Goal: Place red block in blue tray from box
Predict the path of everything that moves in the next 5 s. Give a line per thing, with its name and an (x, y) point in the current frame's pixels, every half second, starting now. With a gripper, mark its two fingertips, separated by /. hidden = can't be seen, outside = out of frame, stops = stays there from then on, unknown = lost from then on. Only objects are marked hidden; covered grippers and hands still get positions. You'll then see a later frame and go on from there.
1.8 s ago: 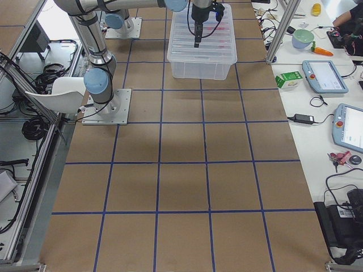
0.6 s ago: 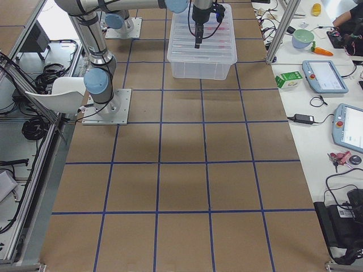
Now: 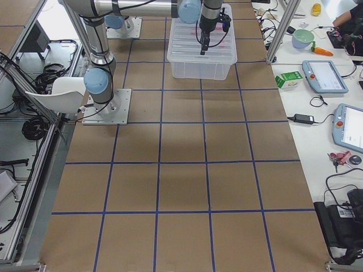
clear plastic box lid: (202, 32) (202, 32) (202, 33) (202, 33) (202, 34) (202, 37) (202, 42) (203, 47) (203, 50) (203, 54) (203, 54)
robot's left gripper: outside outside outside outside outside outside outside outside outside outside (200, 1)/(201, 9)
robot's right gripper: (202, 43)/(202, 54) (204, 52)/(205, 63) (202, 57)/(203, 69) (202, 60)/(203, 72) (204, 63)/(205, 74) (205, 67)/(207, 79) (207, 73)/(209, 85) (207, 78)/(210, 90) (207, 82)/(211, 95) (207, 84)/(212, 97) (207, 86)/(212, 98)

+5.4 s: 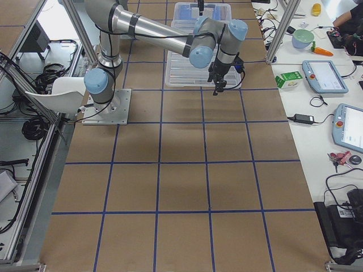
robot's left gripper: (200, 7)/(201, 14) (196, 13)/(199, 20) (193, 20)/(197, 27) (192, 26)/(195, 33) (192, 28)/(195, 35) (194, 30)/(195, 33) (196, 18)/(198, 21) (197, 1)/(198, 4) outside outside (200, 6)/(200, 8)
robot's right gripper: (209, 82)/(214, 95) (210, 70)/(215, 82) (208, 70)/(213, 82) (208, 71)/(213, 82) (208, 70)/(213, 82) (209, 70)/(214, 82) (208, 70)/(213, 81) (208, 70)/(213, 81) (207, 70)/(212, 81) (206, 71)/(211, 83) (206, 81)/(209, 93)

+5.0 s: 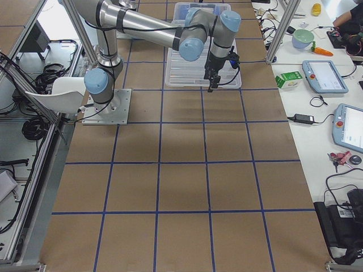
clear plastic box lid: (203, 54) (203, 54) (203, 52) (203, 51) (203, 48) (203, 43) (202, 38) (202, 36) (202, 34) stops
robot's left gripper: (200, 5)/(200, 7) (200, 10)/(199, 12) (200, 5)/(200, 10) outside outside outside outside outside outside outside outside
robot's right gripper: (206, 80)/(209, 92) (202, 89)/(204, 102) (199, 89)/(201, 102) (200, 86)/(201, 99) (202, 82)/(204, 95) (202, 76)/(203, 88) (202, 72)/(203, 83) (202, 68)/(202, 79) (202, 65)/(202, 76) (202, 64)/(202, 75) (208, 57)/(208, 68)

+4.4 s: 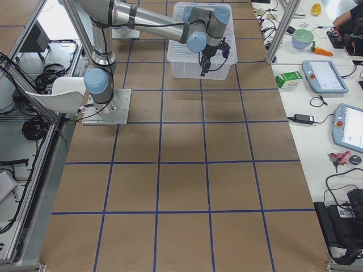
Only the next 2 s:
robot's right gripper: (202, 65)/(202, 75) (206, 60)/(207, 71) (210, 45)/(211, 57) (203, 40)/(204, 51) (201, 39)/(202, 50)

